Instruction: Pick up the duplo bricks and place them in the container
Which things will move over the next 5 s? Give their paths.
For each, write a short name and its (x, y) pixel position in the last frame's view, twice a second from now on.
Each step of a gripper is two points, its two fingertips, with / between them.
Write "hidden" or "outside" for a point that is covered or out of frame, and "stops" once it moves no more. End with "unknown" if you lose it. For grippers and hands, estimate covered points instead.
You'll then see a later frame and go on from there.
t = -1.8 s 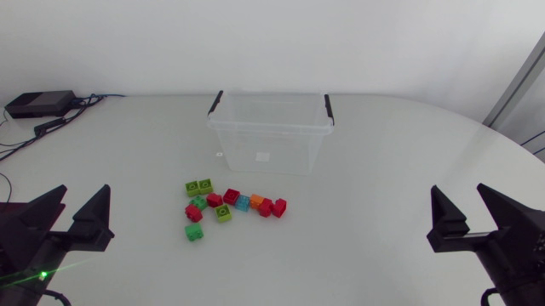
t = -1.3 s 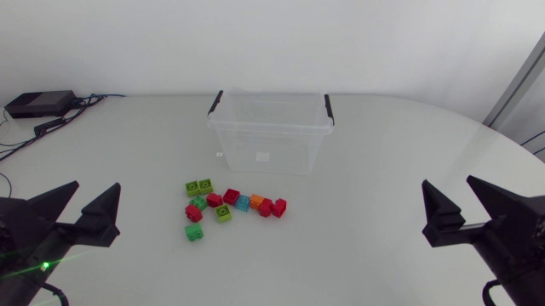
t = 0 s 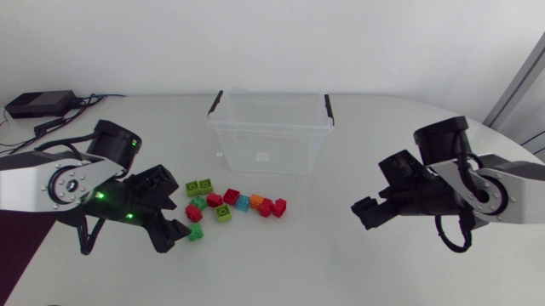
green duplo brick: (194, 232) (199, 235) (203, 237) (205, 226) (206, 212) (210, 198) (227, 191) (245, 184) (255, 179) stops
red duplo brick: (279, 207) (279, 207) (279, 207) (279, 207) (279, 207) (281, 200) (288, 162) (295, 125) (300, 102) hidden (287, 150)
lime duplo brick: (192, 189) (192, 189) (192, 189) (192, 189) (192, 189) (192, 189) (187, 190) (183, 191) stops
robot's left gripper: (176, 210)/(190, 238) (187, 232)/(195, 256) (202, 242)/(206, 257) (206, 234)/(208, 245) (205, 232)/(207, 244) (203, 181)/(208, 191) (212, 104)/(219, 111) (205, 104)/(216, 112) (163, 137)/(180, 158) (163, 170)/(169, 198) (183, 180)/(179, 209)
robot's right gripper: (350, 213)/(379, 199) (328, 232)/(351, 206) (291, 227)/(310, 200) (275, 226)/(291, 201) (273, 219)/(284, 203) (278, 218)/(285, 208) (283, 197)/(290, 186) (287, 175)/(296, 165) (289, 92)/(300, 84) (286, 106)/(302, 95) (297, 119)/(324, 99)

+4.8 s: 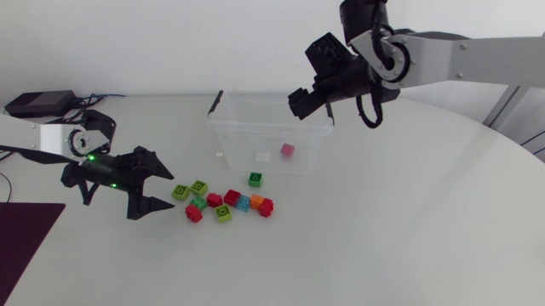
lime duplo brick: (181, 192) (181, 193) (184, 187) (192, 140) (225, 98) (240, 115) (248, 153) (250, 161) stops
robot's left gripper: (175, 181)/(175, 211) (184, 185)/(179, 210) (182, 199)/(180, 208) (186, 147)/(185, 159) (226, 92)/(229, 103) (240, 89)/(247, 103) (193, 79)/(208, 104) (161, 143)/(172, 170) (165, 182)/(174, 210) (176, 200)/(187, 226) (183, 205)/(197, 229)
robot's right gripper: (288, 109)/(313, 92) (311, 159)/(337, 136) (328, 191)/(354, 166) (333, 214)/(359, 188) (319, 227)/(342, 199) (280, 222)/(301, 195) (266, 213)/(285, 188) (262, 219)/(279, 193) (260, 213)/(277, 193) (266, 211)/(274, 202) (279, 184)/(288, 176)

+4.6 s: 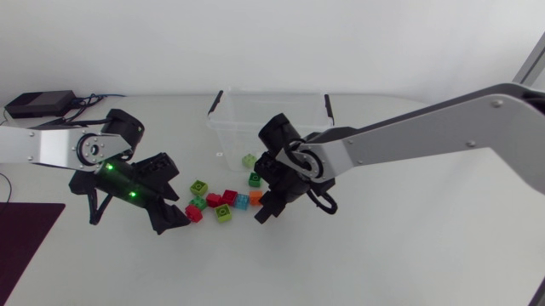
red duplo brick: hidden hidden hidden (295, 106) (296, 146) (297, 159) stops
red duplo brick: (193, 213) (194, 214) (194, 198) (193, 157) (214, 108) (238, 110) (258, 126) (279, 142) (283, 145) stops
robot's left gripper: (179, 202)/(190, 228) (184, 205)/(198, 228) (194, 215)/(199, 223) (190, 175)/(197, 184) (215, 99)/(224, 107) (243, 94)/(252, 101) (221, 96)/(242, 112) (169, 126)/(180, 154) (190, 165)/(188, 196) (200, 171)/(193, 199) (207, 177)/(199, 200)
robot's right gripper: (269, 209)/(277, 201) (280, 181)/(289, 172) (293, 129)/(304, 122) (292, 105)/(303, 100) (286, 115)/(308, 105) (324, 109)/(360, 93) (397, 120)/(445, 108) (438, 133)/(493, 132) (443, 155)/(500, 155) (444, 167)/(500, 168) (441, 183)/(496, 183)

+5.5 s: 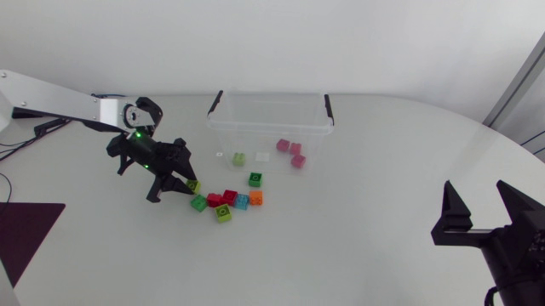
lime duplo brick: (193, 186) (202, 128) (225, 135) (249, 143) (263, 147) stops
green duplo brick: (198, 203) (198, 203) (198, 203) (198, 203) (198, 203) (198, 203) (199, 203) (202, 200) (219, 180) (235, 159) (244, 147)
robot's left gripper: (197, 186)/(193, 196) (206, 127)/(203, 139) (240, 75)/(245, 85) (227, 87)/(241, 106) (182, 141)/(178, 174) (202, 190)/(188, 221) (210, 189)/(196, 212) (196, 201)/(190, 211) (225, 103)/(225, 114) (246, 93)/(255, 104) (202, 75)/(222, 101)

